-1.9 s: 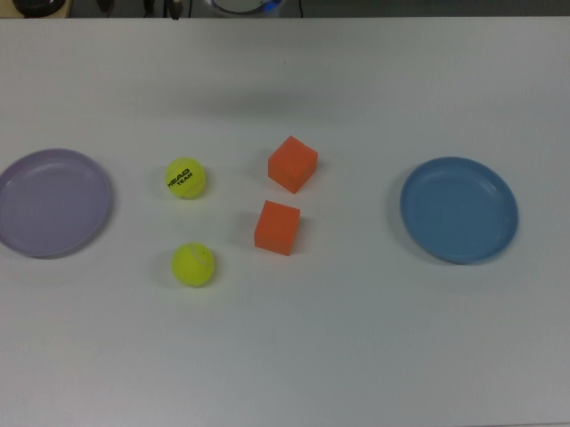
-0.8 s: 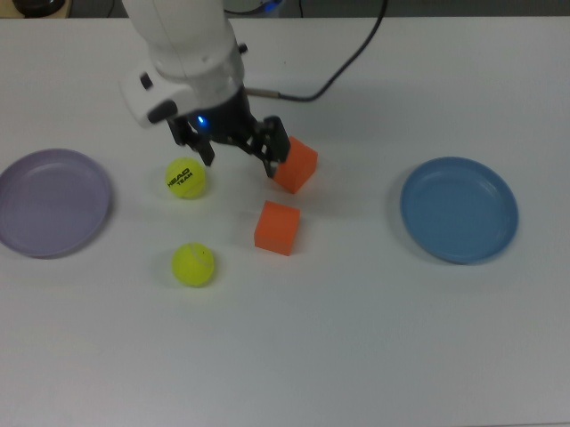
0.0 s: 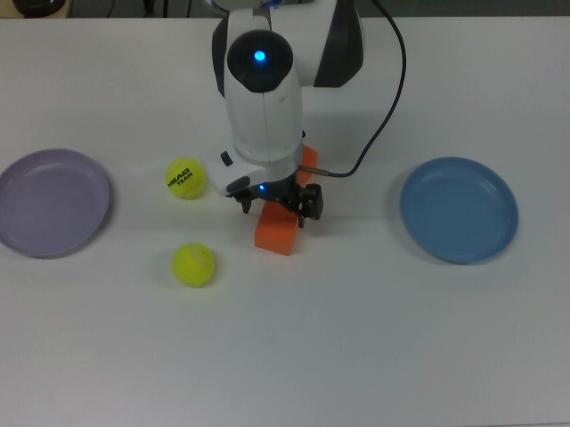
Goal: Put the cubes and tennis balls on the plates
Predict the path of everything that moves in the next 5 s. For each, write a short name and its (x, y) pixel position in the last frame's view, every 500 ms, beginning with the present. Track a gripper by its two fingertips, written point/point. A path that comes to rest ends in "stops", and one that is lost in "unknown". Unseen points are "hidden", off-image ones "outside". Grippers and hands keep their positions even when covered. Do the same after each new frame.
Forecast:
orange cube: (277, 228) (277, 228) (286, 234) (386, 193) (454, 175) (462, 184) (455, 189) stops
gripper: (249, 211)/(300, 224) (256, 213)/(306, 226) (272, 224)/(305, 233) (374, 179)/(411, 182) (437, 169)/(472, 169) (446, 178)/(480, 177) (443, 177)/(498, 176) (379, 153)/(438, 160) (287, 121)/(340, 143) (262, 126)/(306, 152) (267, 140)/(308, 165)

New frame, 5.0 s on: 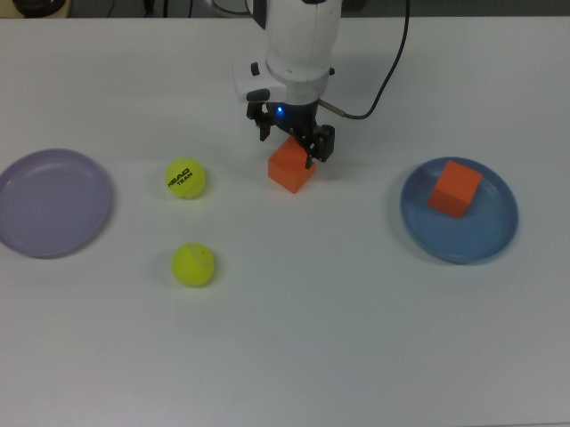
orange cube: (292, 165) (292, 165) (299, 174) (363, 137) (438, 145) (454, 159) (463, 165) stops
gripper: (267, 140)/(308, 165) (274, 153)/(315, 177) (287, 169)/(316, 184) (342, 138)/(379, 148) (430, 144)/(469, 146) (432, 160)/(468, 162) (443, 166)/(481, 168) (445, 170)/(482, 172) (445, 170)/(502, 172) (395, 123)/(460, 133) (218, 133)/(270, 157)

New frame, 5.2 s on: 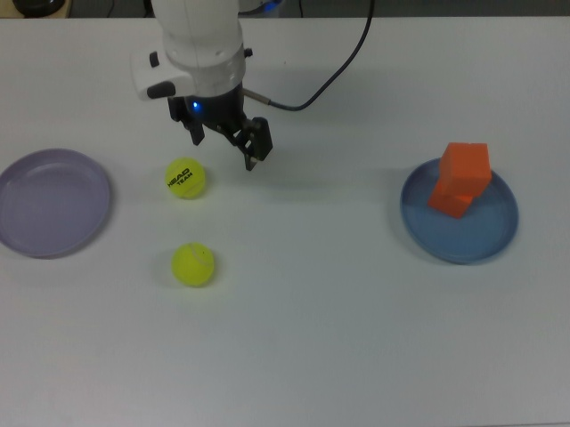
yellow tennis ball with black logo: (186, 178) (186, 178) (186, 178) (186, 178) (189, 181) (128, 170) (75, 176) (72, 189) (81, 185) stops
gripper: (201, 142)/(250, 165) (184, 150)/(229, 173) (164, 151)/(207, 175) (160, 169)/(202, 192) (172, 176)/(203, 194) (104, 162)/(132, 181) (60, 177)/(85, 198) (55, 182)/(83, 204) (50, 167)/(88, 192) (147, 211)/(195, 227) (181, 240)/(228, 256)

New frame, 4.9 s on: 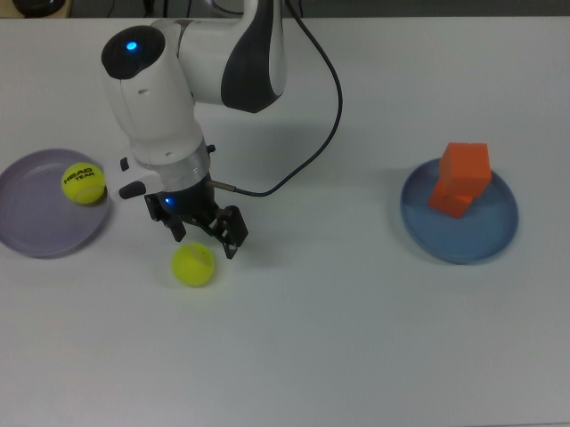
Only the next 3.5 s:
plain yellow tennis ball: (193, 264) (193, 264) (194, 265) (182, 267) (30, 210) (37, 203) (42, 205) (28, 212)
gripper: (182, 239)/(230, 255) (179, 243)/(226, 259) (179, 257)/(223, 274) (171, 263)/(205, 276) (29, 202)/(55, 223) (34, 195)/(57, 216) (31, 173)/(67, 199) (25, 67)/(72, 84)

